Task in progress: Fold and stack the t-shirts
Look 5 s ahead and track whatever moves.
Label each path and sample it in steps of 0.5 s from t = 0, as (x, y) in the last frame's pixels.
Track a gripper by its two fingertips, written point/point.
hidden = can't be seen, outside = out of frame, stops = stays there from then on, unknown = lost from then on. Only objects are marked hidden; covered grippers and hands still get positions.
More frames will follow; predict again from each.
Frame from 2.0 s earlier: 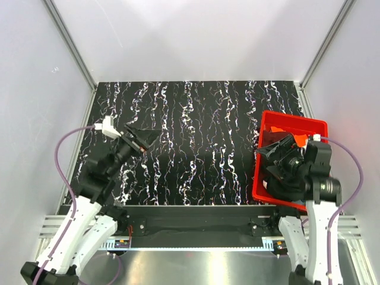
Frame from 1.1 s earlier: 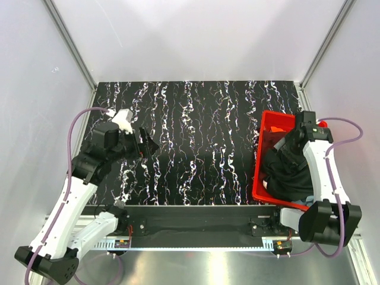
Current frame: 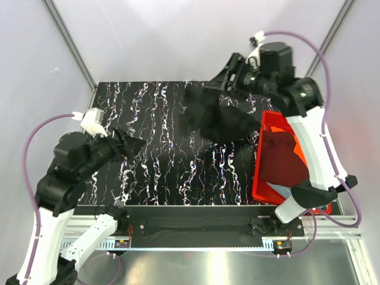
black t-shirt: (217, 118) (192, 144) (192, 144) (192, 144) (191, 142) (186, 130) (193, 118) (200, 138) stops
left gripper: (146, 141)/(143, 145) (154, 136)/(151, 140) (171, 136)/(148, 142) (172, 139)/(158, 145) (171, 137)/(168, 140) (158, 121)/(155, 123) (142, 120)/(140, 123) (147, 122)/(141, 125) (144, 126)/(126, 134) (143, 159)/(125, 168) (140, 159)/(124, 169)
right gripper: (205, 85)/(214, 91) (223, 136)/(243, 140) (229, 109)/(244, 118) (230, 109)/(241, 115) (233, 109)/(236, 112) (240, 95)/(242, 98) (261, 70)/(264, 74) (243, 79)/(248, 82) (232, 110)/(247, 115) (219, 177)/(237, 180) (222, 185)/(239, 190)

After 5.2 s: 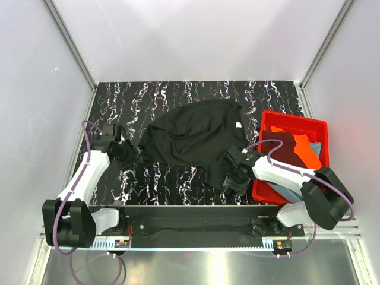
black t-shirt: (198, 140) (198, 140) (198, 139) (198, 137) (198, 137) (190, 133) (180, 126) (174, 106) (169, 80) (162, 67) (163, 54)
left gripper: (139, 159)/(123, 170) (137, 159)/(122, 171) (138, 160)/(123, 170) (144, 163)/(132, 170) (146, 164)/(140, 169) (131, 152)/(128, 155) (109, 135)/(107, 137) (94, 106)/(92, 109) (79, 57)/(78, 60) (77, 35)/(76, 39) (59, 56)/(57, 59)
right gripper: (224, 189)/(240, 195) (227, 189)/(236, 193) (231, 182)/(236, 184) (236, 171)/(240, 174) (238, 171)/(242, 173) (243, 141)/(247, 144) (250, 101)/(253, 103) (262, 51)/(264, 54) (271, 10)/(273, 14) (255, 1)/(258, 4) (274, 4)/(276, 8)

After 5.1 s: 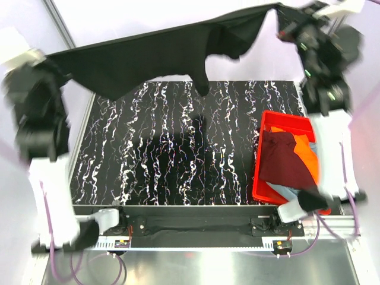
black t-shirt: (163, 52) (170, 120) (178, 160) (181, 156) (181, 143) (182, 147) (182, 150) stops
left gripper: (56, 58)/(55, 62) (57, 81)/(55, 85) (89, 112)/(88, 115) (118, 120)/(116, 123) (121, 113)/(118, 115) (119, 120)/(117, 122) (120, 126)/(117, 128) (126, 129)/(114, 132) (121, 124)/(109, 129) (129, 118)/(115, 122) (130, 120)/(117, 125)
right gripper: (277, 5)/(278, 8) (283, 32)/(285, 36) (261, 73)/(263, 76) (236, 86)/(239, 89) (232, 80)/(235, 82) (235, 93)/(238, 95) (236, 108)/(239, 110) (237, 120)/(246, 123) (232, 102)/(245, 108) (227, 103)/(240, 109) (225, 104)/(235, 109)

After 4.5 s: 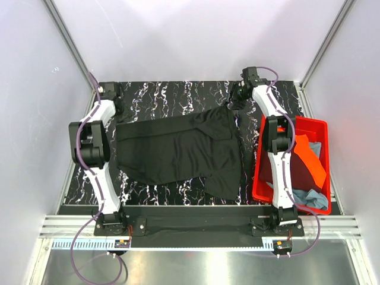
left gripper: (129, 118)/(115, 122) (130, 120)/(117, 125) (129, 120)/(119, 125) (126, 125)/(111, 133) (138, 139)/(120, 146) (152, 152)/(133, 158) (152, 156)/(135, 163) (149, 158)/(132, 166) (147, 159)/(130, 167) (146, 159)/(129, 167) (144, 161)/(128, 169)
right gripper: (227, 103)/(240, 109) (224, 104)/(235, 109) (233, 104)/(237, 107) (233, 105)/(245, 109) (226, 128)/(245, 132) (221, 159)/(243, 158) (226, 169)/(247, 169) (230, 179)/(247, 182) (232, 186)/(246, 190) (231, 190)/(243, 194) (232, 191)/(240, 194)

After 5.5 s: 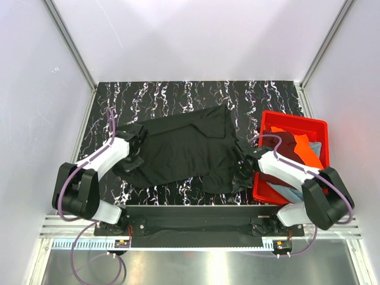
black t-shirt: (179, 150) (178, 146) (177, 141) (176, 139) stops
left gripper: (142, 162)/(128, 171) (133, 156)/(119, 166) (125, 149)/(111, 161) (122, 144)/(109, 154) (121, 140)/(108, 150) (121, 139)/(109, 147) (122, 137)/(110, 144) (123, 131)/(108, 139) (127, 141)/(110, 149) (129, 145)/(112, 153) (129, 147)/(113, 155)
right gripper: (233, 190)/(237, 192) (237, 162)/(241, 164) (239, 136)/(243, 138) (234, 125)/(237, 126) (229, 115)/(233, 116) (227, 112)/(230, 113) (225, 110)/(229, 112) (224, 107)/(234, 111) (225, 122)/(242, 124) (225, 133)/(242, 132) (228, 136)/(241, 135)

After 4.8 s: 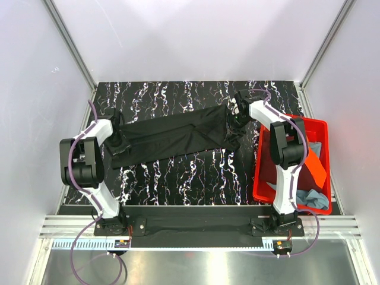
black t-shirt: (176, 137) (175, 137) (174, 137) (174, 137) (174, 137) (174, 137) (174, 137) (174, 137) (177, 137) (184, 135) (186, 134)
right gripper: (226, 139)/(242, 137) (232, 133)/(240, 133) (232, 127)/(239, 128) (232, 133)/(247, 134) (231, 126)/(247, 132) (229, 125)/(242, 138) (230, 128)/(241, 142) (235, 132)/(244, 144) (238, 135)/(247, 146) (239, 125)/(249, 132) (236, 108)/(251, 114)

